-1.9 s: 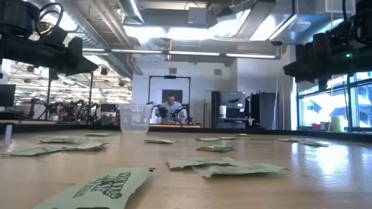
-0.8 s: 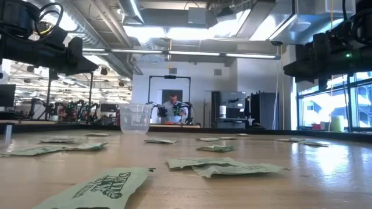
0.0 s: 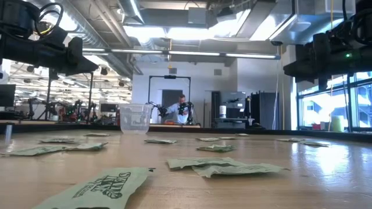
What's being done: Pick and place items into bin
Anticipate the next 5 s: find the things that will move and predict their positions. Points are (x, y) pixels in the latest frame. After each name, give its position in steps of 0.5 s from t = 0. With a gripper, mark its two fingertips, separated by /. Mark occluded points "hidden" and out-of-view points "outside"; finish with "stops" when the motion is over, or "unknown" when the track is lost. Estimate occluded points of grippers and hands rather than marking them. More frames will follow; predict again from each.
green sweetener packet: (97, 135) (97, 135) (97, 135) (97, 135) (97, 135) (97, 135) (97, 135) (98, 134) (99, 134) (123, 101) (134, 97)
robot's left gripper: (96, 70)/(98, 68) (96, 70)/(98, 68) (96, 70)/(98, 68) (96, 70)/(98, 69) (107, 67)/(108, 63) (108, 98)/(106, 98) (105, 126)/(103, 127) (103, 137)/(102, 138) (101, 138)/(101, 138) (125, 104)/(125, 104) (143, 91)/(143, 91)

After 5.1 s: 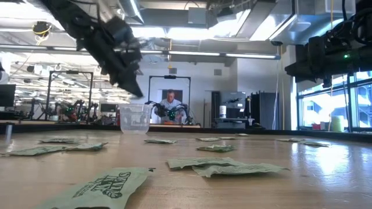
green sweetener packet: (135, 98) (137, 107) (138, 116) (138, 124) (138, 131) stops
green sweetener packet: (242, 135) (242, 135) (242, 135) (242, 135) (242, 135) (242, 135) (242, 135) (242, 135) (242, 134) (239, 125) (199, 91)
robot's left gripper: (141, 98)/(141, 98) (144, 106)/(144, 107) (146, 81)/(147, 81) (140, 37)/(141, 36) (143, 38)/(143, 37) stops
robot's right gripper: (284, 70)/(287, 73) (284, 70)/(287, 73) (283, 61)/(284, 65) (267, 61)/(269, 64) (239, 94)/(242, 96) (236, 124)/(239, 125) (238, 135)/(241, 135) (238, 136)/(242, 136) (239, 136)/(241, 136) (234, 125)/(235, 125) (185, 80)/(186, 80)

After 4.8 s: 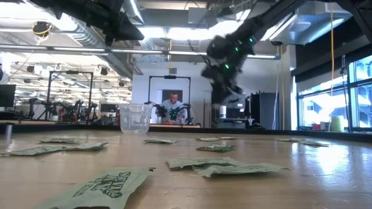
green sweetener packet: (216, 107) (172, 66) (154, 83) (140, 102) (141, 104) (141, 104) (135, 112) (126, 125) stops
robot's left gripper: (143, 38)/(144, 37) (142, 27)/(142, 26) (133, 7)/(133, 6) (133, 8)/(133, 6) (132, 12)/(132, 10) (132, 12)/(132, 10) (132, 13)/(132, 11) (129, 23)/(129, 21) (122, 36)/(119, 33) (71, 71)/(66, 68) outside
robot's right gripper: (209, 103)/(210, 104) (169, 63)/(170, 64) (151, 81)/(152, 82) (136, 98)/(137, 99) (138, 101)/(139, 101) (138, 99)/(139, 100) (137, 99)/(140, 100) (156, 85)/(158, 86) (188, 81)/(189, 83) (199, 66)/(200, 68) (199, 66)/(200, 68)

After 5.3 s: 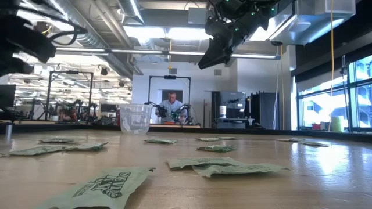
green sweetener packet: hidden hidden hidden hidden hidden hidden (133, 77) (135, 99) (136, 110) (138, 116) (141, 122)
robot's left gripper: outside outside outside outside (11, 95)/(11, 95) (114, 81)/(114, 81) (139, 77)/(139, 77) (141, 99)/(141, 99) (140, 103)/(142, 103) (147, 98)/(149, 97) (147, 98)/(149, 97)
robot's right gripper: (199, 66)/(200, 68) (198, 66)/(199, 68) (198, 66)/(199, 68) (199, 66)/(200, 68) (201, 68)/(202, 70) (214, 86)/(215, 88) (226, 107)/(227, 109) (258, 115)/(258, 117) (271, 106)/(272, 108) (279, 122)/(278, 124) (279, 132)/(277, 132)

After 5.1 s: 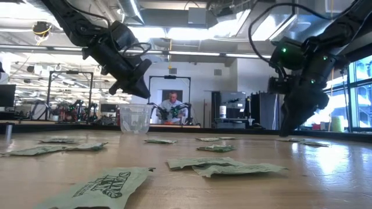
green sweetener packet: (291, 140) (291, 140) (291, 140) (292, 140) (294, 140) (281, 131) (249, 95) (199, 54) (161, 66) (150, 90) (146, 100)
robot's left gripper: (148, 97)/(150, 96) (149, 96)/(151, 95) (150, 96)/(151, 95) (150, 96)/(151, 95) (150, 96)/(151, 95) (154, 81)/(155, 80) (156, 57)/(156, 56) (130, 56)/(129, 54) (100, 73)/(100, 73) (81, 82)/(81, 81) (81, 82)/(81, 81)
robot's right gripper: (282, 137)/(280, 137) (281, 144)/(280, 144) (280, 142)/(279, 142) (279, 136)/(278, 136) (288, 143)/(287, 142) (283, 139)/(283, 139) (236, 94)/(236, 94) (196, 40)/(196, 40) (156, 65)/(156, 66) (141, 90)/(141, 90) (141, 94)/(141, 95)

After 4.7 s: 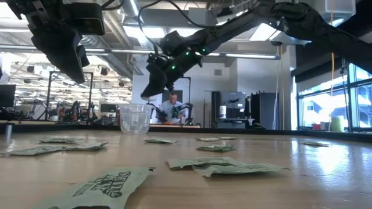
green sweetener packet: (148, 99) (145, 100) (134, 128) stops
green sweetener packet: (59, 140) (59, 140) (59, 140) (59, 140) (59, 140) (60, 140) (62, 134) (89, 107) (130, 80) (134, 95) (137, 109)
robot's left gripper: (81, 82)/(81, 81) (81, 82)/(81, 81) (81, 82)/(80, 82) (79, 95)/(77, 93) (83, 126)/(80, 125) (71, 146)/(68, 147) (70, 147)/(69, 147) (114, 94)/(114, 94) (143, 79)/(143, 78) (144, 96)/(144, 96) (145, 104)/(145, 104)
robot's right gripper: (142, 96)/(142, 96) (140, 94)/(141, 95) (154, 86)/(155, 87) (183, 74)/(184, 77) (215, 77)/(216, 79) (224, 70)/(224, 72) (225, 71)/(225, 74) (227, 71)/(227, 74) (240, 76)/(240, 80) (244, 80)/(245, 84) (251, 91)/(252, 94)

